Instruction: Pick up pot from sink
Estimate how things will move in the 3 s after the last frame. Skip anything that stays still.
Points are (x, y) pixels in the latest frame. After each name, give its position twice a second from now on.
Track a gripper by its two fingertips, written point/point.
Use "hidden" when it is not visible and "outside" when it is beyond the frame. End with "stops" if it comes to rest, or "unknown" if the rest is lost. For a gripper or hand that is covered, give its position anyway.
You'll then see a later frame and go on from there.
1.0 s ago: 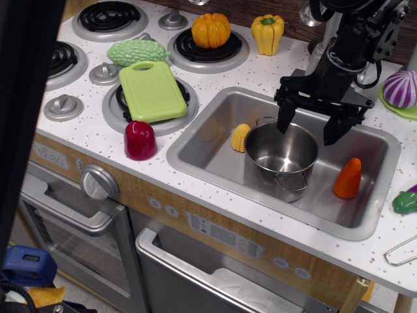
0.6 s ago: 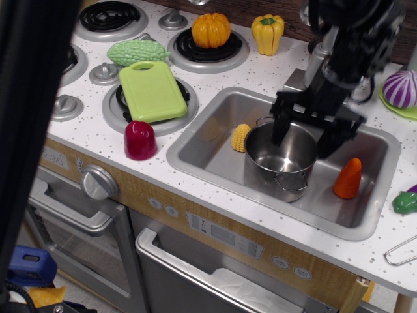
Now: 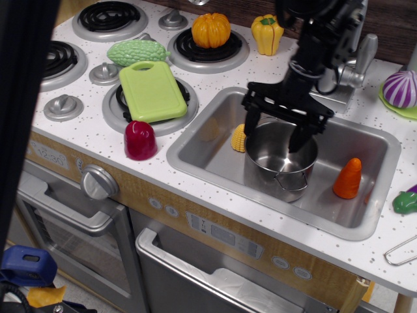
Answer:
stainless steel pot: (280, 160) (280, 160) (280, 160) (280, 160) (280, 160) (279, 167) (270, 153)
black robot gripper: (248, 136)/(291, 152) (233, 136)/(274, 148) (220, 143)/(260, 154) (223, 148)/(261, 158) (229, 157)/(256, 163) (237, 159)/(249, 161) (235, 138)/(244, 138)

